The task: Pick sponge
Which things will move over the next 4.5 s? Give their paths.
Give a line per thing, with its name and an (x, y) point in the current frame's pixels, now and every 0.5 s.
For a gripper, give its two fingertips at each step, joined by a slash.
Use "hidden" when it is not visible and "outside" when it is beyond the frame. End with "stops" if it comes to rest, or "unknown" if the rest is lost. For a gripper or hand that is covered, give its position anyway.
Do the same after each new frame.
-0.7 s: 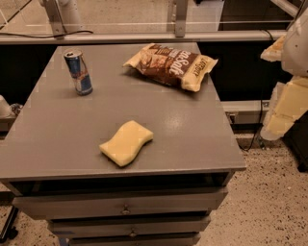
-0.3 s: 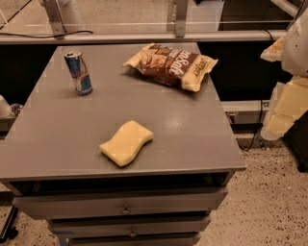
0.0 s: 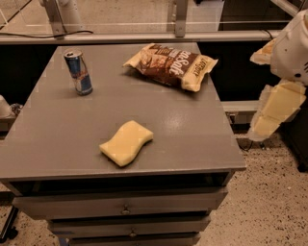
yellow sponge: (126, 143) (126, 143) (126, 143) (126, 143) (126, 143) (126, 142) (126, 140) (126, 138) (127, 126) (128, 116)
robot gripper: (254, 137)/(251, 59) (204, 149)/(202, 71) (161, 162)/(158, 86) (150, 164)/(149, 90) (144, 166)/(142, 95) (141, 165)/(138, 102) (138, 159)/(136, 110) (136, 153)/(135, 118) (136, 140)/(135, 110) (137, 130)/(136, 99)

